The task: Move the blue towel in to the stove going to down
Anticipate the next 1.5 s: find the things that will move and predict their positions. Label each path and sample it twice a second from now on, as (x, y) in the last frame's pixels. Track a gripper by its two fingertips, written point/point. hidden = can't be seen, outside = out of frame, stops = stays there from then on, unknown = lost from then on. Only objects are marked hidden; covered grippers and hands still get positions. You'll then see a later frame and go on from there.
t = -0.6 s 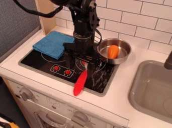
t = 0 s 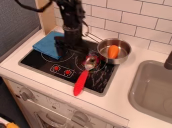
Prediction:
blue towel: (55, 44) (55, 44) (55, 44) (52, 49)
black robot gripper: (61, 56)/(81, 61) (50, 46)/(67, 49) (50, 45)/(65, 48) (48, 49)/(63, 53)

